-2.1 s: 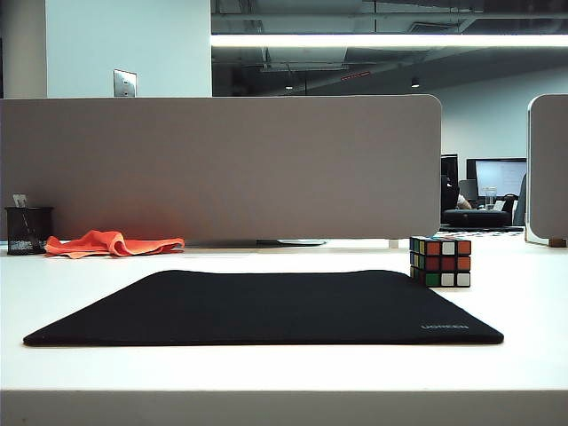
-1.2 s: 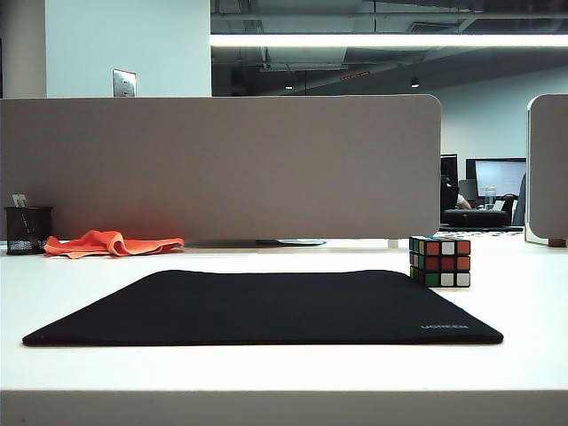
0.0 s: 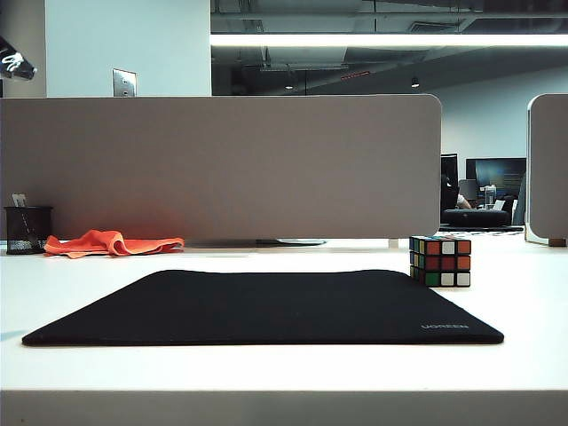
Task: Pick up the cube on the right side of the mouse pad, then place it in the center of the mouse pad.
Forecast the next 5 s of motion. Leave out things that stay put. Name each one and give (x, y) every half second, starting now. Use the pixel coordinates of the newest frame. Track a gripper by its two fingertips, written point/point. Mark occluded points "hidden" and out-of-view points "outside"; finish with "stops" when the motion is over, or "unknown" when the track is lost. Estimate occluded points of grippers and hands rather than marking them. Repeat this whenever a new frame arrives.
Rubik's cube: (441, 261) (441, 261) (441, 261) (441, 261) (441, 261) (441, 261) (441, 261) (441, 261) (440, 235) (437, 183) (363, 120)
robot's left gripper: (25, 75)/(28, 73) (42, 52)/(52, 45) (75, 78)/(86, 69) (99, 84)/(110, 74) (99, 84)/(110, 74) (97, 91)/(107, 81) stops
robot's right gripper: outside (471, 53)/(515, 64) (425, 136)/(485, 148) (426, 224)/(487, 229) (411, 220)/(469, 225) (417, 236)/(475, 237) (408, 246)/(466, 251) (415, 248)/(464, 251) (420, 247)/(461, 250) (420, 178)/(461, 181) (350, 92)/(386, 107)

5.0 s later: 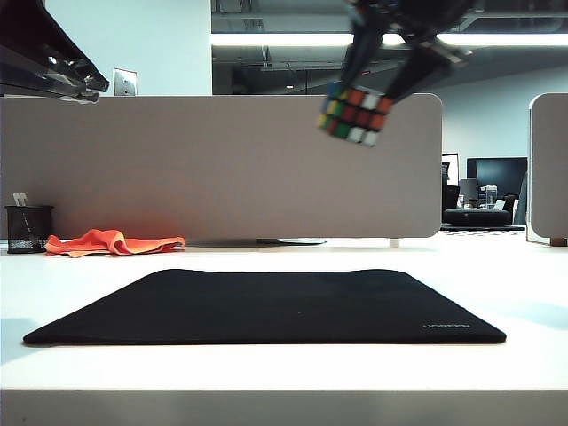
Rubik's cube: (355, 114) (303, 182) (267, 253) (273, 267) stops
robot's left gripper: (96, 95)/(106, 85) (96, 95)/(106, 84) (96, 95)/(106, 84) (96, 95)/(106, 84) (96, 94)/(106, 84) (87, 100)/(95, 95) (55, 83)/(59, 81) (2, 54)/(6, 52) outside outside outside
robot's right gripper: (342, 94)/(378, 109) (286, 165)/(324, 175) (250, 234)/(291, 238) (247, 255)/(304, 255) (348, 98)/(383, 100) (476, 60)/(476, 60) (533, 45)/(533, 45) outside outside outside outside

